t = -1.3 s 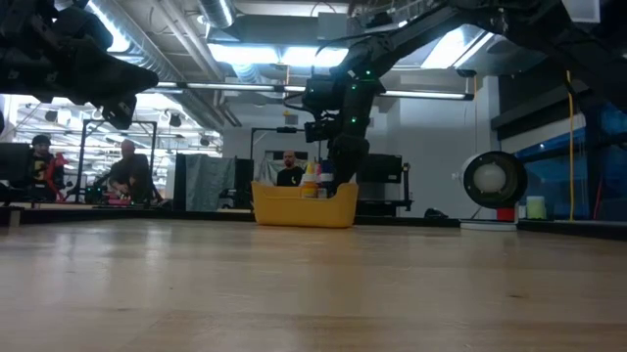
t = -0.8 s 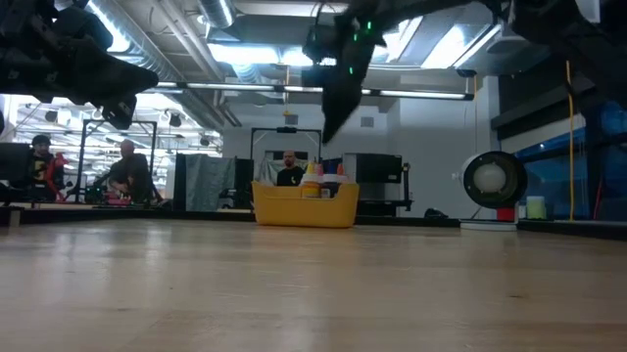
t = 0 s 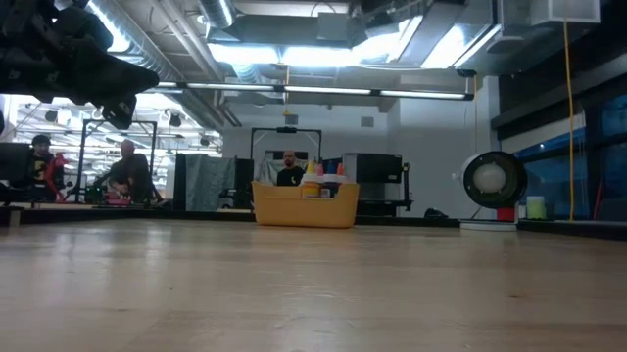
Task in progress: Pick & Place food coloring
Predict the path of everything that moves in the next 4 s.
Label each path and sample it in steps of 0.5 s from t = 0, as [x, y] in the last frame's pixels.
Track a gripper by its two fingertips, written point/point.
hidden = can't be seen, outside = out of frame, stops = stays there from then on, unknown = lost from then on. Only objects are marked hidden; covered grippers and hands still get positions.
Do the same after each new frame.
robot's right gripper: outside outside outside [558, 51]/[558, 51] [552, 60]/[545, 63] [545, 68]/[536, 71] stops

